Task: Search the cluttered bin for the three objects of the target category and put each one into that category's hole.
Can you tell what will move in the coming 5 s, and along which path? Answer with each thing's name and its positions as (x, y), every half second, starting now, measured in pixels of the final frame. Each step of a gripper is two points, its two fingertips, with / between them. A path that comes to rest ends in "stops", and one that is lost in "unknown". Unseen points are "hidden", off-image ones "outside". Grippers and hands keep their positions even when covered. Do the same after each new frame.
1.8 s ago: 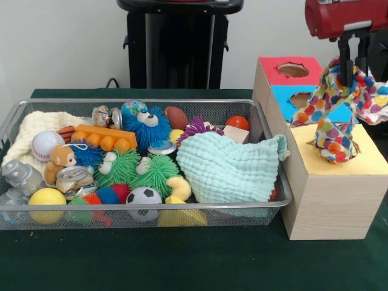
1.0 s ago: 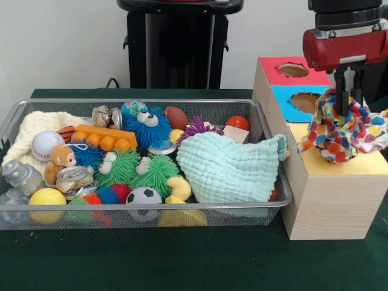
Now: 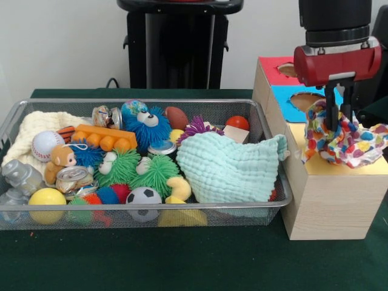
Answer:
polka dot cloth: (343, 136) (342, 146) (342, 147) (341, 146) (341, 145) (341, 144) (342, 145) (343, 147) (346, 147) (350, 145) (350, 144)
gripper: (337, 128)/(337, 128) (331, 141)/(331, 141) (331, 143)/(331, 143) (330, 143)/(330, 143) (329, 140)/(329, 140) (330, 139)/(330, 139) (331, 142)/(331, 142) (332, 142)/(332, 142) (336, 143)/(336, 143) (345, 143)/(345, 143) (345, 147)/(345, 147)

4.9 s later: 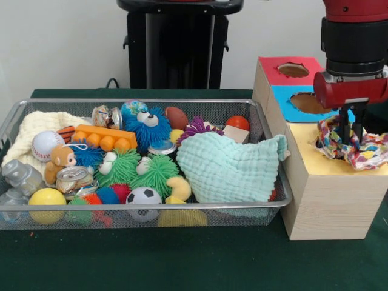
polka dot cloth: (352, 144) (345, 143) (338, 147) (335, 152) hidden hidden hidden hidden (331, 146) (332, 136) (332, 133)
gripper: (347, 145)/(347, 145) (341, 152)/(341, 152) (324, 161)/(324, 161) (320, 175)/(320, 175) (319, 182)/(319, 182) (327, 182)/(319, 182) (335, 171)/(318, 172) (335, 170)/(318, 171) (327, 152)/(327, 152) (334, 120)/(334, 120) (350, 112)/(324, 113)

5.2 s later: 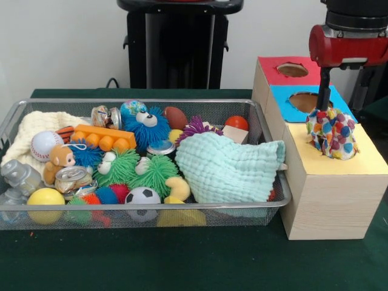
gripper: (350, 109)/(324, 110) (346, 91)/(321, 93) (318, 69)/(292, 68) (271, 69)/(244, 66) (205, 77)/(177, 73) (126, 77)/(97, 71) (55, 76)/(27, 68) (33, 90)/(7, 82) (51, 108)/(26, 103) (57, 121)/(34, 117) (63, 129)/(41, 127)

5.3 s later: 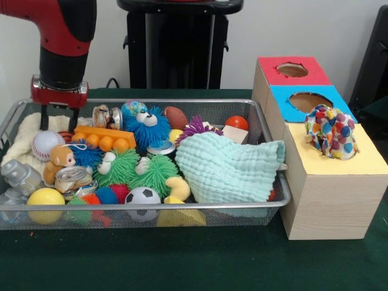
cream cloth: (42, 142) (41, 141) (40, 141) (40, 141) (40, 141) (40, 141) (41, 145) (40, 146) (42, 143) (53, 133) (115, 138)
white baseball: (48, 146) (43, 147) (48, 147) (50, 147) (50, 147) (50, 147) (51, 148) (51, 148) (60, 144) (90, 137) hidden
brown plush monkey: (59, 164) (59, 164) (59, 164) (59, 164) (59, 164) (59, 164) (59, 164) (60, 164) (66, 163) (78, 164) (105, 193)
orange toy brick: (104, 138) (104, 138) (104, 138) (104, 138) (104, 138) (104, 138) (104, 138) (104, 138) (109, 139) (121, 141) (119, 141)
striped plush tiger: (65, 138) (61, 136) (63, 134) (63, 133) (63, 133) (63, 133) (63, 133) (61, 134) (69, 131) hidden (95, 132)
gripper: (65, 133)/(45, 131) (57, 131)/(36, 130) (32, 131)/(32, 131) (33, 132)/(26, 131) (39, 132)/(17, 130) (40, 134)/(18, 132) (39, 149)/(18, 148) (31, 157)/(31, 157) (33, 145)/(33, 145) (60, 124)/(60, 124) (124, 115)/(124, 115)

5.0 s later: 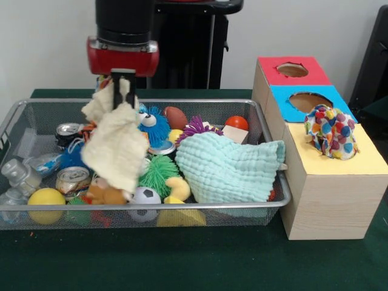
cream cloth: (115, 138) (159, 133) (150, 134) (128, 138) (77, 149) (30, 157) (22, 165) (22, 171) stops
orange toy brick: (119, 141) (113, 138) (113, 138) hidden (112, 138) stops
striped plush tiger: (95, 132) (120, 125) (117, 123) hidden hidden hidden hidden hidden hidden hidden hidden
gripper: (124, 115)/(124, 115) (159, 115)/(159, 115) (158, 115)/(158, 115) (119, 126)/(119, 126) (56, 139)/(56, 139) (7, 147)/(7, 147) outside (16, 147)/outside (85, 136)/(55, 135) (162, 128)/(135, 129) (177, 129)/(151, 131)

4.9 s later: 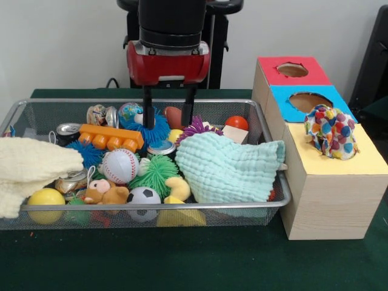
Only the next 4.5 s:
mint green cloth: (230, 170) (230, 170) (230, 170) (230, 170) (230, 171) (228, 175) (225, 180) (220, 180) (172, 175) (101, 171)
gripper: (178, 127)/(151, 129) (177, 143)/(151, 146) (185, 159)/(160, 162) (197, 157)/(173, 161) (217, 163)/(194, 168) (227, 183)/(205, 187) (209, 191)/(203, 192) (193, 188)/(193, 188) (130, 172)/(130, 172) (59, 167)/(59, 167)

